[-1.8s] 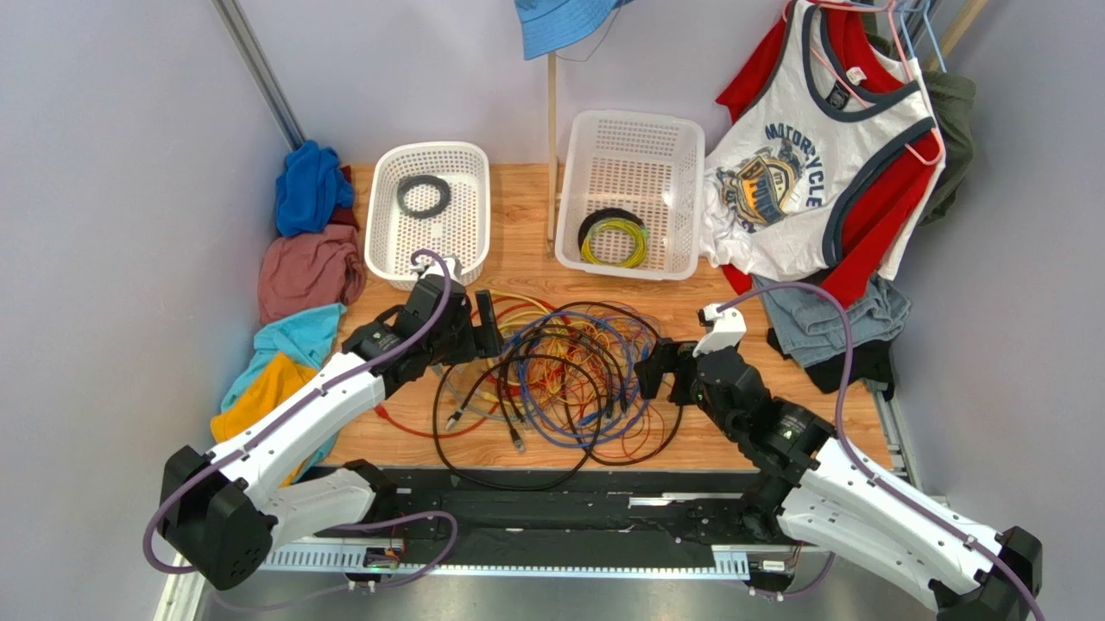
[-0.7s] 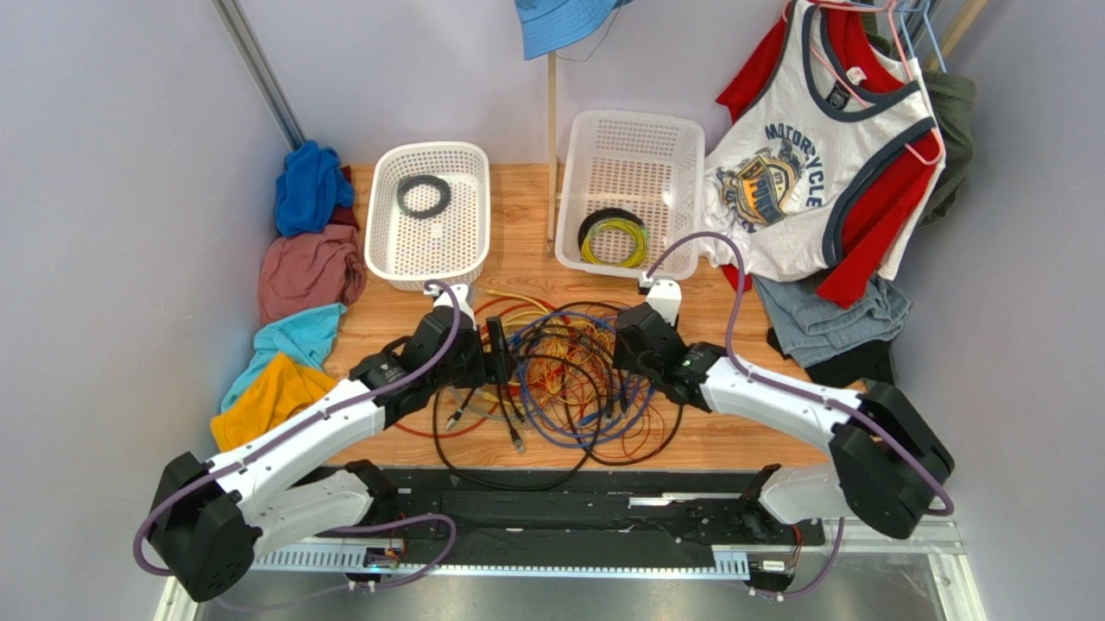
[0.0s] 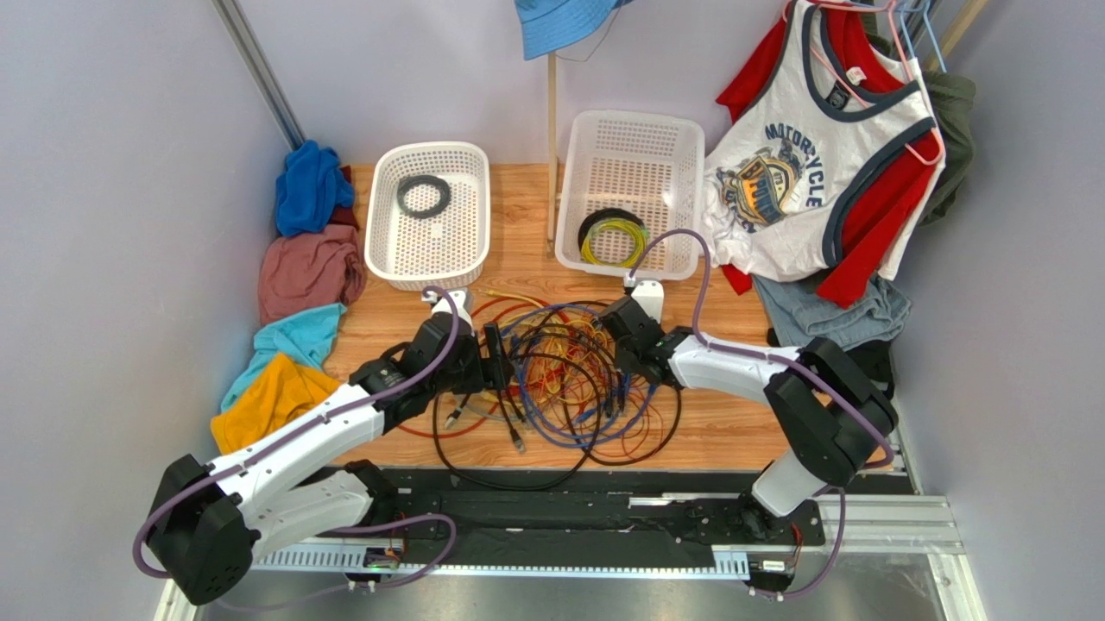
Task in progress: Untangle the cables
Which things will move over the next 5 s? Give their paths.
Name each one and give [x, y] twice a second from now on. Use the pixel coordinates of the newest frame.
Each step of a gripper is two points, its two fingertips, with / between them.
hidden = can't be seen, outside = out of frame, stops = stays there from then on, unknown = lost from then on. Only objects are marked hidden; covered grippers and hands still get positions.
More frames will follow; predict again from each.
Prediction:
blue ethernet cable: [582, 379] [587, 359] [618, 376] [611, 376] [608, 376] [593, 368] [573, 353] [550, 311] [550, 296] [558, 313] [554, 302]
blue ethernet cable: [587, 393] [584, 400] [584, 400] [584, 400] [584, 400] [584, 400] [584, 399] [584, 385] [584, 373] stops
robot's left gripper: [475, 373]/[512, 369] [458, 353]/[497, 346] [499, 312]/[529, 317] [584, 338]/[601, 369] [631, 356]/[643, 382] [633, 357]/[633, 357] [539, 307]/[539, 307] [505, 201]/[505, 201] [517, 172]/[517, 172] [529, 196]/[529, 196] [511, 189]/[511, 189]
robot's right gripper: [628, 355]/[628, 355] [618, 263]/[619, 263] [622, 280]/[623, 280] [607, 289]/[609, 289] [601, 291]/[603, 291] [602, 298]/[639, 292] [647, 324]/[686, 322] [645, 342]/[678, 336] [583, 353]/[611, 340] [562, 314]/[564, 313] [594, 345]/[619, 333]

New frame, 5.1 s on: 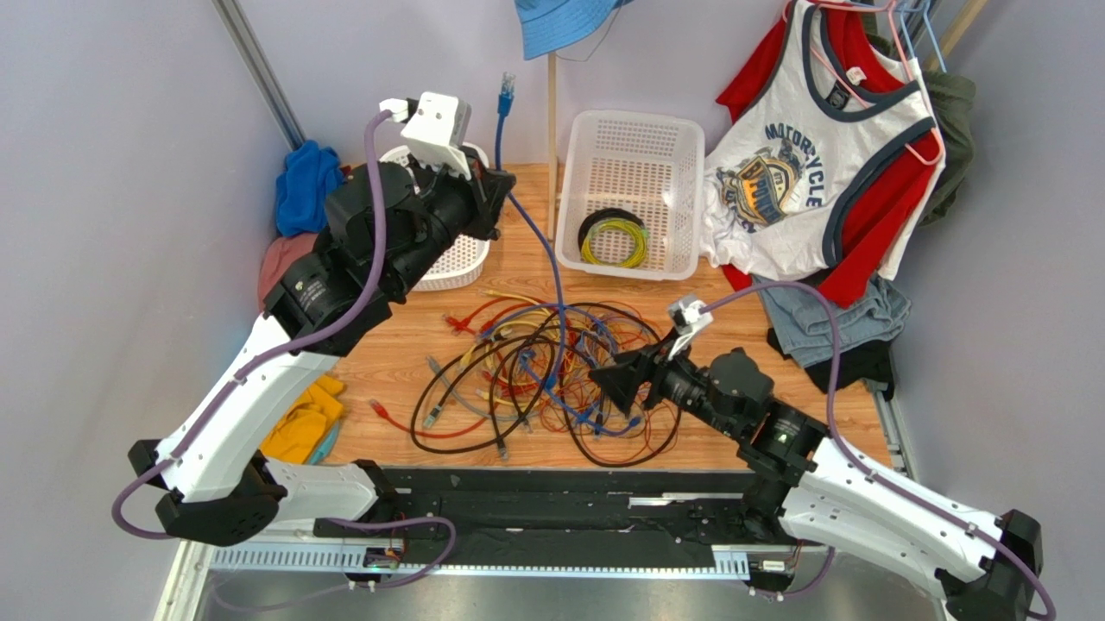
blue ethernet cable: [552, 295] [544, 271] [563, 203] [515, 204] [444, 157] [445, 167] [448, 179] [440, 172] [439, 180] [441, 203] [449, 200]
blue ethernet cable: [584, 369] [584, 366] [656, 305] [641, 372] [642, 376] [641, 378] [636, 379] [632, 379] [630, 379] stops
robot's left gripper: [512, 176]/[512, 176] [511, 156]/[511, 156] [483, 157]/[483, 157] [462, 135]/[462, 135] [408, 46]/[408, 46] [385, 90]/[385, 90] [396, 99]/[396, 99] [374, 86]/[374, 86] [376, 84]/[376, 84] [386, 158]/[430, 151] [426, 139]/[471, 134]
robot's right gripper: [589, 373]/[613, 358] [567, 411]/[571, 407] [659, 336]/[659, 336] [637, 390]/[637, 390] [642, 395]/[642, 395] [636, 399]/[636, 399] [629, 398]/[629, 398] [622, 395]/[622, 395] [622, 394]/[622, 394] stops

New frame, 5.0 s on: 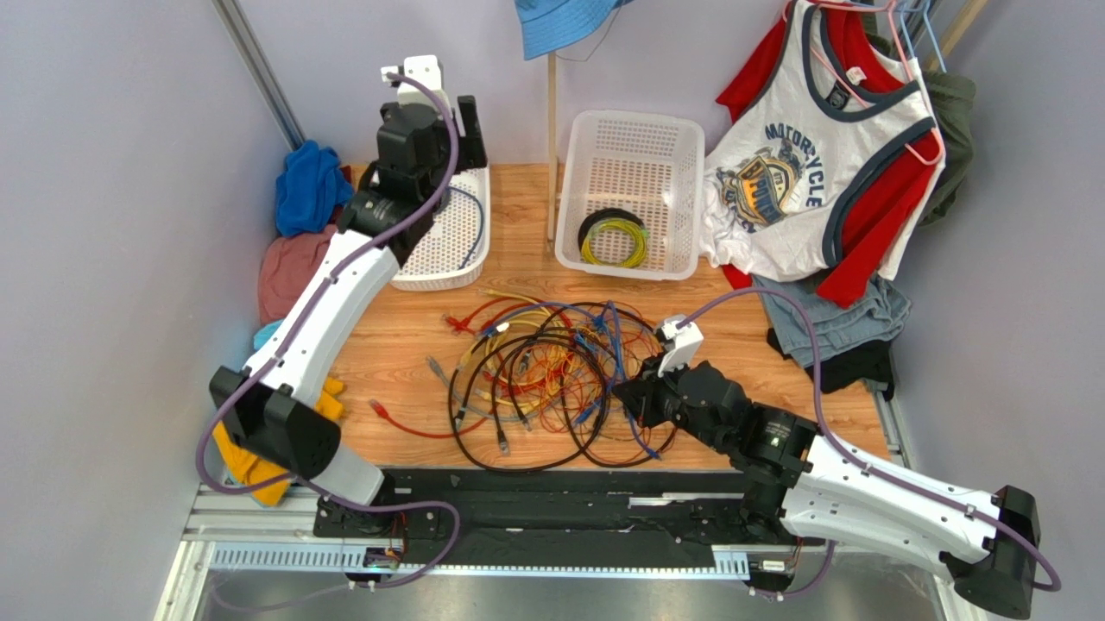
blue ethernet cable: [625, 374] [613, 347] [610, 353] [610, 352] [603, 334] [493, 214] [451, 190] stops
robot's left gripper: [425, 134]/[471, 130] [468, 240]/[513, 236] [562, 275]/[587, 282] [600, 307]/[614, 312] [612, 318]/[612, 318] [481, 154]/[481, 154] [454, 147]/[454, 147] [432, 197]/[474, 191] [438, 227]/[485, 222] [464, 323]/[505, 316] [463, 327]/[504, 319]
robot's right gripper: [616, 388]/[616, 388] [609, 359]/[609, 359] [599, 362]/[599, 362] [599, 364]/[599, 364] [592, 372]/[618, 360] [616, 377]/[640, 366] [617, 385]/[641, 375] [616, 383]/[639, 373] [618, 356]/[644, 353] [588, 350]/[610, 347] [580, 340]/[588, 339]

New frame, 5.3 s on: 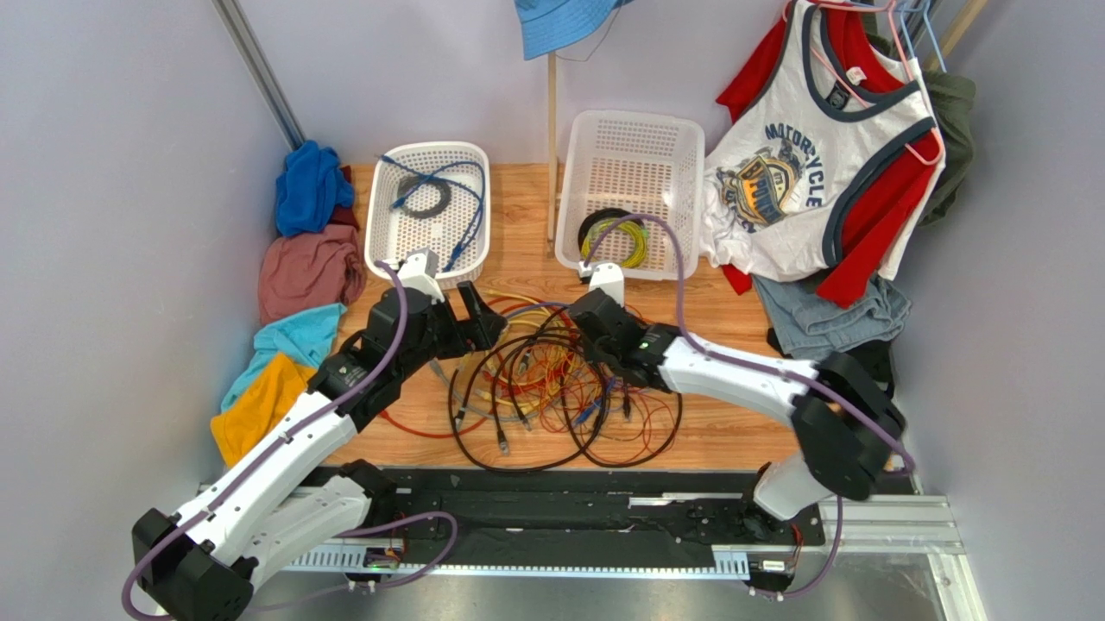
thin blue wire: [584, 359] [606, 285] [603, 307] [592, 334] [589, 338] [581, 326] [539, 273] [451, 187] [453, 206] stops
robot's left gripper: [461, 328]/[503, 320] [502, 324]/[535, 319] [537, 297]/[552, 309] [549, 285]/[560, 308] [593, 309]/[605, 334] [601, 313]/[601, 313] [548, 225]/[548, 225] [443, 164]/[443, 164] [400, 192]/[439, 173] [525, 281]/[571, 281] [544, 367]/[584, 373]
robot's right gripper: [593, 335]/[593, 335] [640, 225]/[640, 225] [635, 266]/[635, 266] [612, 315]/[612, 315] [596, 322]/[596, 322] [593, 332]/[602, 326] [623, 339]/[654, 328] [622, 365]/[651, 356] [619, 365]/[649, 355] [620, 370]/[646, 363] [624, 382]/[647, 378]

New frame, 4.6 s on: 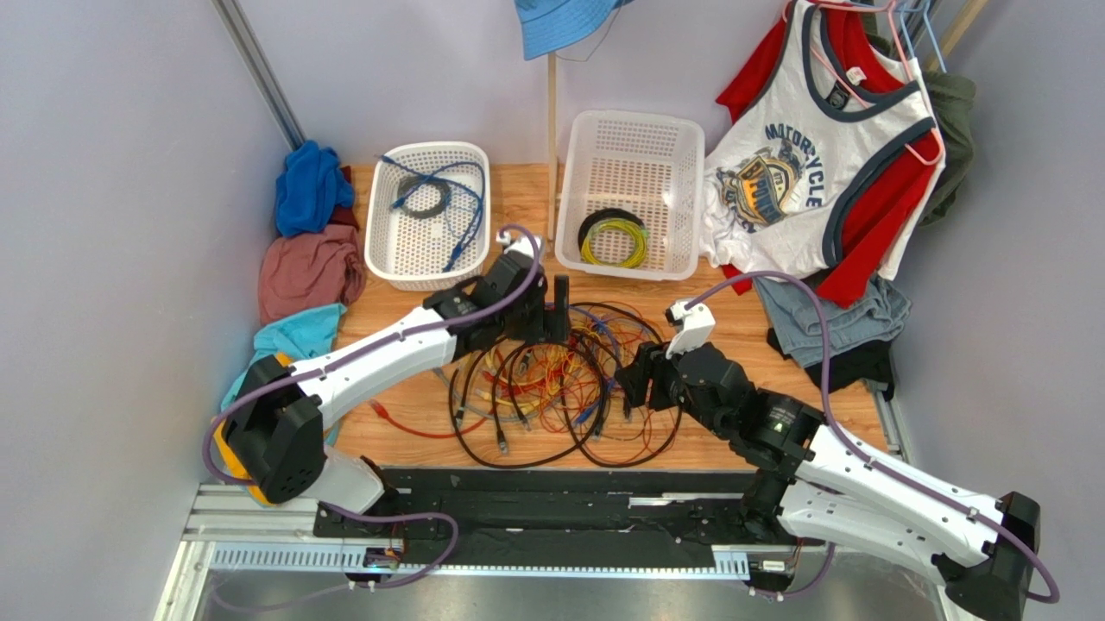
thin yellow wire: [552, 371] [552, 371] [552, 371] [541, 351] [558, 240] [588, 202] [627, 245] [616, 261] [602, 267] [695, 289] [699, 287]
thin orange wire: [566, 376] [566, 376] [566, 376] [541, 334] [507, 241] [523, 240] [548, 246] [564, 254] [568, 258] [670, 321] [675, 302]
robot's left gripper: [525, 324]/[569, 327] [540, 371]/[580, 377] [555, 386]/[570, 388] [536, 304]/[536, 304] [515, 174]/[515, 174] [545, 199]/[545, 199] [568, 196]/[568, 196] [592, 209]/[592, 209] [594, 215]/[594, 215] [516, 258]/[528, 260] [497, 328]/[521, 329]
robot's right gripper: [618, 374]/[643, 368] [627, 381]/[650, 377] [632, 385]/[654, 382] [632, 384]/[654, 381] [629, 385]/[650, 381] [622, 378]/[645, 372] [584, 376]/[604, 361] [563, 354]/[583, 336] [542, 340]/[549, 334] [624, 294]/[624, 294] [651, 283]/[651, 283]

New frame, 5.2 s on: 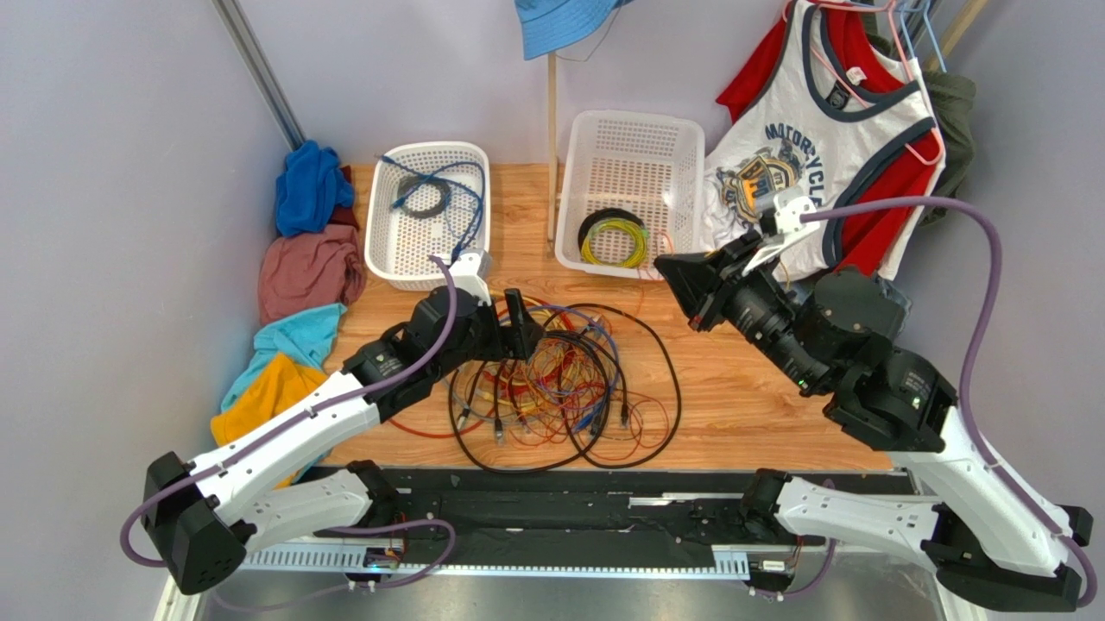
thin yellow wire: [694, 285] [650, 293] [629, 314] [613, 324] [603, 332] [599, 337] [600, 340] [595, 349] [590, 354] stops
thin orange wire: [670, 290] [646, 321] [629, 328] [614, 336] [607, 342] [605, 342] [608, 341] [615, 330] [647, 287] [750, 272] [672, 216]
robot's left gripper: [502, 329]/[543, 330] [551, 338]/[578, 351] [558, 317]/[581, 347] [569, 324]/[589, 364] [614, 323]/[637, 376] [641, 304]/[663, 339] [632, 324]/[632, 324] [595, 387]/[595, 387] [595, 386]/[595, 386] [575, 392]/[577, 391] [514, 354]/[549, 356]
robot's right gripper: [657, 258]/[657, 258] [621, 254]/[621, 254] [603, 260]/[603, 260] [586, 277]/[586, 277] [573, 283]/[573, 283] [577, 290]/[577, 290] [588, 293]/[588, 293] [589, 292]/[589, 292] [656, 235]/[656, 235] [721, 136]/[721, 136] [676, 122]/[676, 122]

